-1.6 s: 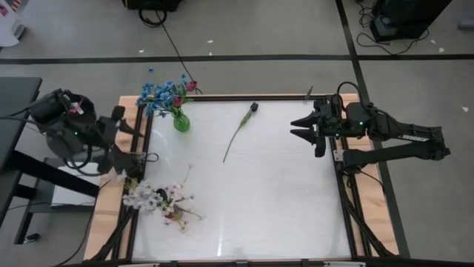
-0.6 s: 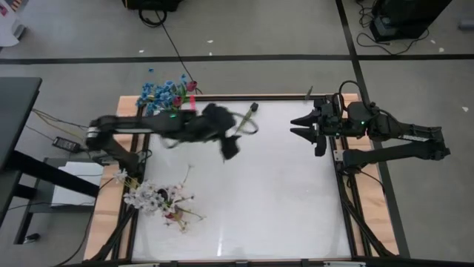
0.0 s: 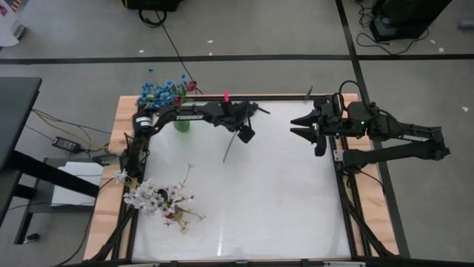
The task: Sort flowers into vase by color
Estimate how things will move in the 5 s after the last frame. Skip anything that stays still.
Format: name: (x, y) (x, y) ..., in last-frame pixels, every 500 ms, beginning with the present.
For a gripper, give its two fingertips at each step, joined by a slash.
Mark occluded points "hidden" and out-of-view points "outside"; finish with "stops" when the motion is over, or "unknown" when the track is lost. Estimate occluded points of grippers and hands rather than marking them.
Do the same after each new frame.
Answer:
black tulip with green leaves: (241, 126) (241, 126) (240, 125) (239, 135) (237, 148) (238, 149) (237, 150) (223, 146) (205, 141) (182, 140) (152, 140)
robot's left gripper: (236, 124)/(244, 132) (237, 124)/(244, 128) (236, 126)/(240, 129) (234, 130)/(234, 131) (232, 147)/(233, 148) (240, 144)/(243, 148) (238, 146)/(241, 150) (233, 143)/(233, 143) (217, 135)/(217, 135) (185, 146)/(185, 146) (157, 143)/(156, 144)

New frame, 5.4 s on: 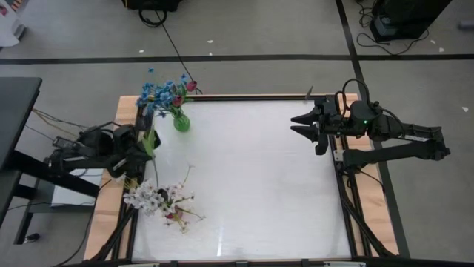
black tulip with green leaves: (150, 149) (147, 156) (143, 163) (143, 168) (146, 176) (149, 187) (153, 191) (155, 193) (156, 194) stops
white flower bunch: (156, 198) (155, 198) (155, 198) (154, 198) (153, 199) (151, 207) (150, 210) (150, 210) (149, 210) (146, 211) (144, 211)
black tulip: (164, 197) (164, 197) (164, 197) (164, 197) (164, 197) (161, 202) (161, 203) (161, 203) (159, 203) (156, 204) (152, 204)
robot's left gripper: (154, 157)/(154, 157) (147, 171)/(147, 171) (147, 174)/(147, 174) (149, 177)/(148, 177) (151, 187)/(151, 187) (151, 202)/(150, 202) (158, 204)/(156, 205) (162, 206)/(160, 208) (167, 202)/(154, 211) (159, 196)/(144, 206) (167, 189)/(156, 200)

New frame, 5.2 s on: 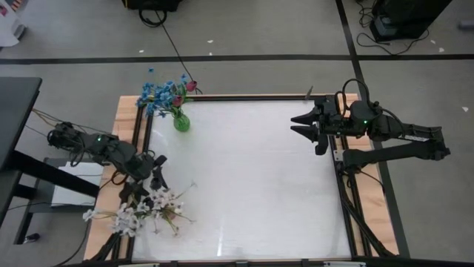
black tulip with green leaves: (159, 195) (159, 195) (159, 193) (159, 191) (159, 188) (160, 186) (162, 185) (166, 183) (171, 181) (173, 182) (174, 184)
white flower bunch: (143, 211) (142, 210) (140, 211) (136, 213) (132, 215) (132, 215) (133, 214) (137, 209) (147, 201) (152, 196) (152, 194)
pink vase: (168, 213) (168, 213) (166, 212) (165, 212) (163, 211) (163, 210) (162, 210) (164, 209) (168, 205) (171, 203) (173, 202)
black tulip: (151, 204) (150, 204) (149, 205) (148, 205) (147, 205) (146, 205) (146, 205) (149, 203) (156, 197) (160, 194) (162, 194)
robot's left gripper: (167, 189)/(156, 201) (166, 191)/(156, 200) (164, 182)/(148, 199) (167, 182)/(152, 199) (161, 185)/(151, 199) (159, 175)/(150, 191) (168, 172)/(157, 190) (175, 166)/(164, 185) (180, 153)/(173, 174) (181, 143)/(177, 166) (181, 143)/(177, 166)
robot's right gripper: (291, 127)/(291, 120) (291, 127)/(291, 120) (291, 127)/(291, 120) (291, 127)/(291, 120) (291, 127)/(291, 120) (291, 127)/(291, 120) (291, 127)/(291, 120) (291, 128)/(292, 118) (292, 122)/(291, 117) (250, 154)/(247, 150) (235, 158)/(232, 156)

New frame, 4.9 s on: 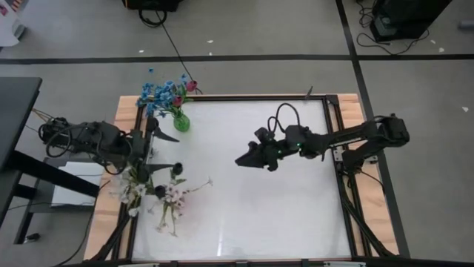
white flower bunch: (153, 194) (153, 192) (156, 190) (156, 189) (158, 186) (158, 186) (156, 186) (155, 186) (152, 185) (147, 183) (144, 181)
robot's left gripper: (180, 142)/(176, 165) (184, 139)/(183, 161) (184, 136)/(183, 158) (184, 134)/(184, 158) (180, 124)/(185, 146) (180, 123)/(185, 145) (180, 123)/(185, 145) (179, 122)/(184, 143) (165, 109)/(168, 129) (153, 105)/(157, 124) (148, 105)/(151, 124)
robot's right gripper: (238, 162)/(235, 160) (226, 164)/(221, 161) (210, 158)/(206, 155) (192, 153)/(192, 147) (189, 159)/(189, 151) (171, 171)/(170, 162) (164, 174)/(163, 170) (164, 169)/(164, 169) (165, 169)/(165, 169) (169, 171)/(168, 162) (187, 147)/(187, 136)

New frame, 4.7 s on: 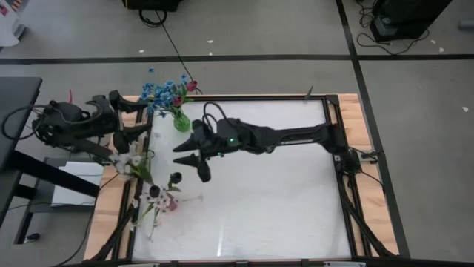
robot's left gripper: (150, 106)/(154, 125) (155, 109)/(158, 125) (128, 105)/(128, 106) (134, 120)/(134, 120) (150, 149)/(150, 149) (152, 159)/(152, 159) (151, 179)/(151, 179) (146, 176)/(146, 176) (134, 153)/(134, 153) (141, 143)/(141, 143) (150, 147)/(150, 147)
robot's right gripper: (174, 161)/(174, 151) (200, 137)/(201, 127) (232, 120)/(233, 119) (247, 119)/(247, 119) (251, 119)/(251, 119) (253, 128)/(253, 127) (257, 127)/(257, 127) (258, 124)/(258, 124) (270, 120)/(271, 120) (283, 131)/(283, 131) (291, 129)/(291, 129)

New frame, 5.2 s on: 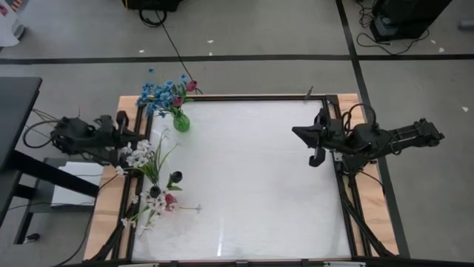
robot's left gripper: (149, 140)/(149, 140) (160, 147)/(160, 147) (175, 155)/(175, 155) (181, 165)/(181, 165) (179, 167)/(179, 167) (182, 172)/(182, 172) stops
robot's right gripper: (293, 129)/(293, 128) (294, 132)/(294, 132) (294, 136)/(294, 136) (296, 140)/(296, 139) (289, 150)/(289, 150) (288, 156)/(288, 156) (288, 155)/(288, 155) (293, 146)/(293, 146) (299, 143)/(299, 143) (299, 144)/(299, 144) (299, 140)/(299, 138)

